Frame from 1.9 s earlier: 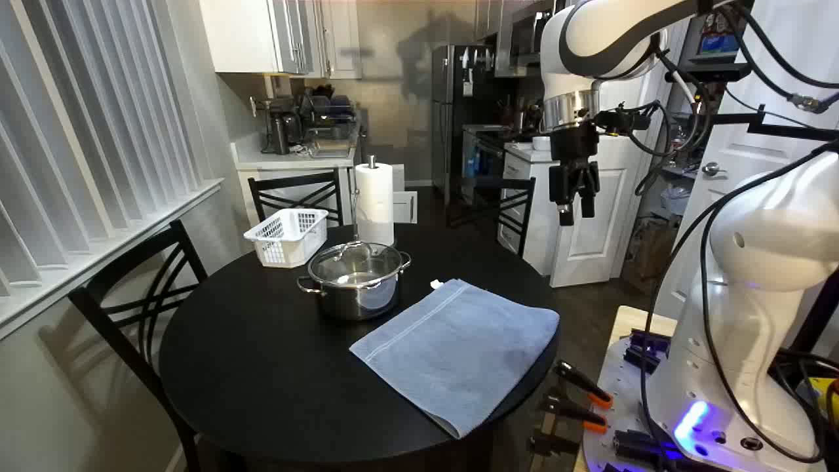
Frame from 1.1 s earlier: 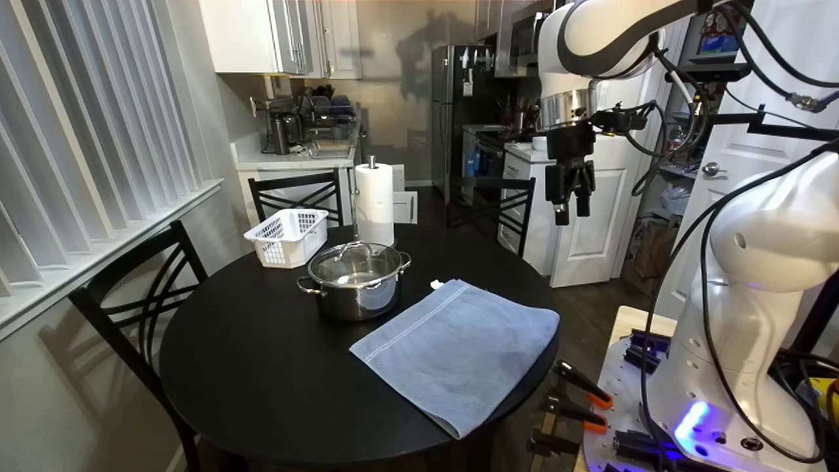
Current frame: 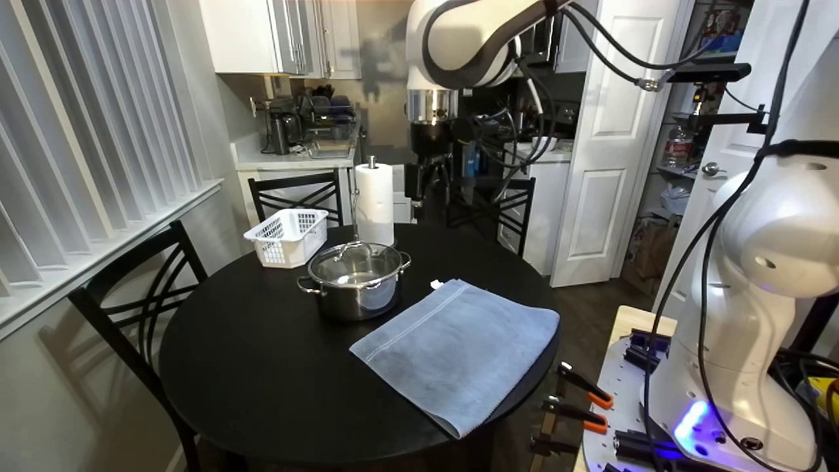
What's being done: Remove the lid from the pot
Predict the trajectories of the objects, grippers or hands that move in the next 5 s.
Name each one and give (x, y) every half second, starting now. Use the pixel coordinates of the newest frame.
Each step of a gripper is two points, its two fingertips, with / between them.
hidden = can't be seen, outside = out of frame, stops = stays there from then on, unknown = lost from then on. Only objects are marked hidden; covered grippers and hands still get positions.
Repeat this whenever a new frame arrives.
gripper: (441, 205)/(421, 218) (424, 211)/(403, 224) (423, 210)/(403, 223) (421, 208)/(401, 222) (375, 197)/(367, 212) (362, 206)/(367, 218) (362, 224)/(375, 234) (360, 224)/(373, 237) (360, 225)/(374, 237) (353, 243)/(370, 254) (340, 243)/(360, 254)

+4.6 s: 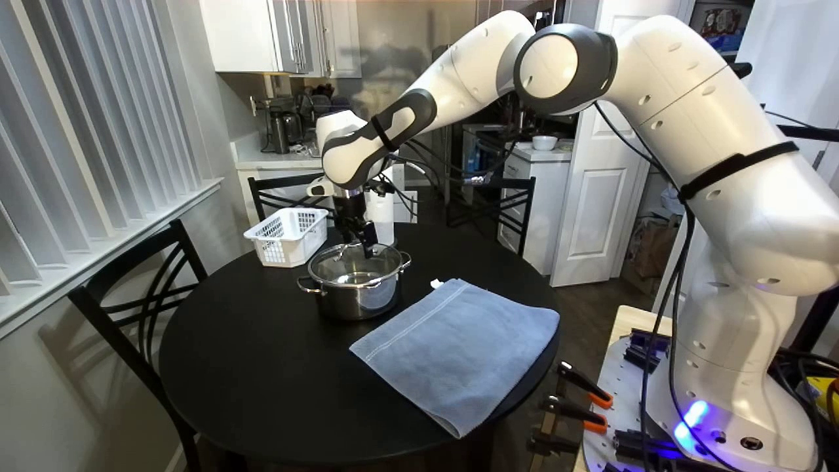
glass pot lid: (355, 264) (355, 264) (355, 264) (355, 264) (355, 263) (353, 259) (353, 245) (367, 246) (391, 260) (433, 280) (434, 287)
gripper: (350, 246)/(369, 257) (339, 241)/(359, 253) (341, 239)/(360, 252) (346, 242)/(359, 252) (350, 247)/(355, 250) (351, 246)/(354, 249) (348, 226)/(351, 229) (362, 227)/(366, 230) (386, 242)/(390, 245) (430, 260)/(435, 264) (438, 270)/(443, 273)

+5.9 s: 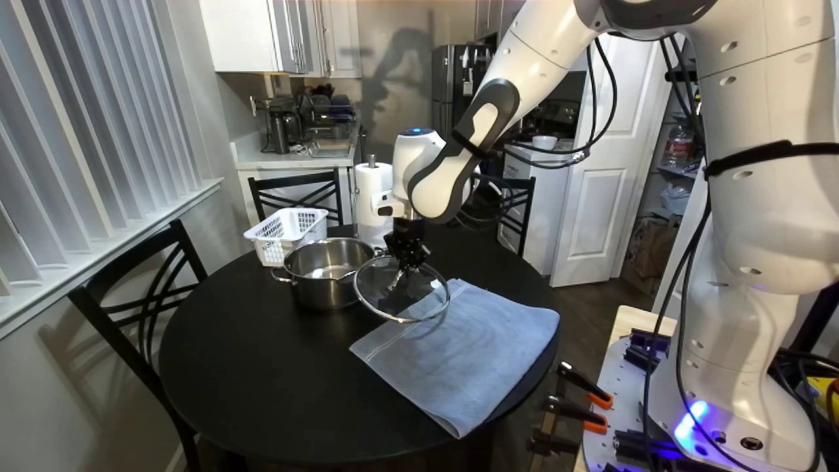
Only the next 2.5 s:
glass pot lid: (401, 288) (396, 278) (397, 269) (411, 277) (437, 313) (463, 349)
blue towel: (458, 350) (458, 350) (458, 350) (459, 354) (463, 365) (467, 376)
gripper: (403, 274)/(408, 276) (394, 259)/(399, 261) (399, 254)/(404, 256) (413, 261)/(418, 262) (449, 301)/(456, 302) (471, 335)/(478, 338)

